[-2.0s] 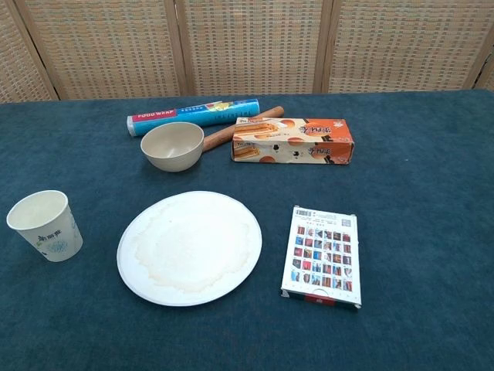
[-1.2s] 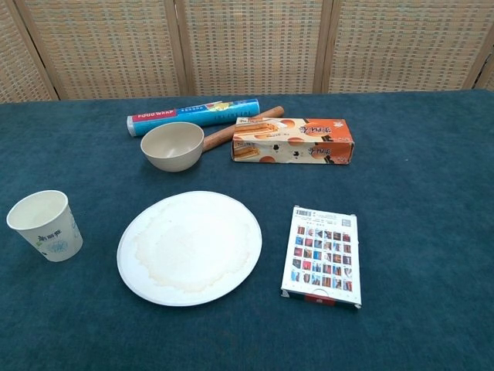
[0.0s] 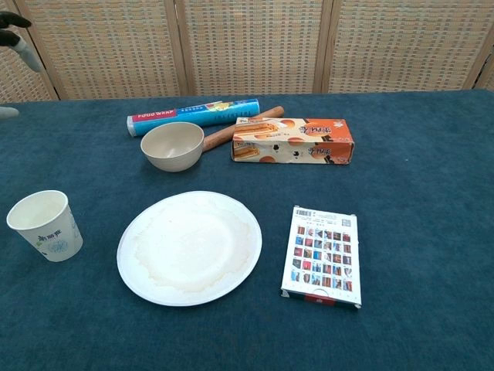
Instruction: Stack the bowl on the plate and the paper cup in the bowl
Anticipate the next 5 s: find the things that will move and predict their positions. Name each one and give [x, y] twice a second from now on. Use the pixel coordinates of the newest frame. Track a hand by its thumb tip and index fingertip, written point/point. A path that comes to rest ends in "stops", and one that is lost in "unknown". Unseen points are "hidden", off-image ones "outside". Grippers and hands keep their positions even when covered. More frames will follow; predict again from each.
beige bowl: [172, 147] [172, 147] [172, 147] [172, 147] [173, 146] [173, 140] [165, 129] [163, 141] [165, 185] [184, 207] [182, 223]
robot hand: [18, 113]/[39, 70] [92, 145]/[109, 119] [125, 155]/[139, 135] [141, 162]/[151, 148] [151, 165]/[158, 154] [156, 161]/[157, 155] [148, 152]/[148, 145] [140, 165]/[140, 157] [134, 207]/[133, 199] [151, 229]/[152, 221] [148, 245]/[150, 238]

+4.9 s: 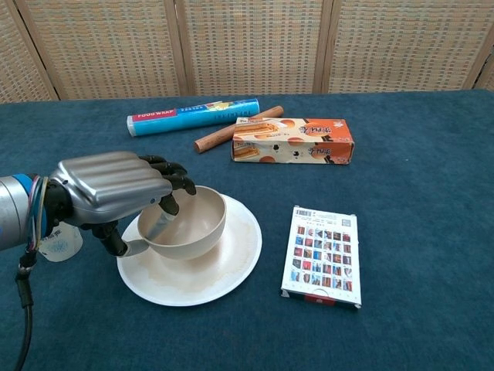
white paper cup: [46, 226] [46, 226] [46, 226] [46, 226] [46, 226] [46, 226] [46, 226] [46, 226] [47, 221] [57, 199] [114, 168]
robot hand: [148, 244]/[150, 237] [148, 247]/[151, 241] [145, 248]/[157, 240] [136, 215]/[162, 191] [47, 187]/[81, 153] [5, 209]/[20, 178] [4, 229]/[18, 203] [14, 240]/[27, 221] [24, 237]/[26, 226] [34, 213]/[31, 206] [90, 177]/[89, 170]

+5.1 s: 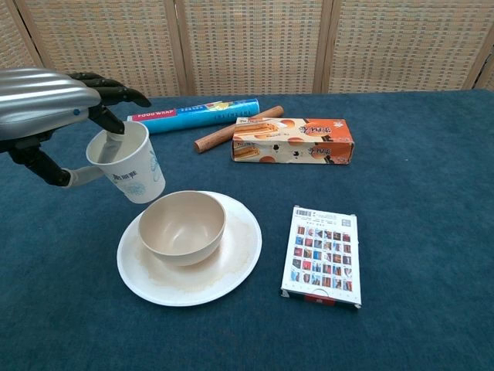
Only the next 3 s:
white paper cup: [127, 162] [171, 188] [172, 209] [177, 220] stops
robot hand: [103, 170]/[103, 162] [149, 195]/[149, 189] [152, 215]/[153, 209] [154, 220]/[159, 215] [133, 194]/[152, 177] [104, 164]/[137, 133] outside

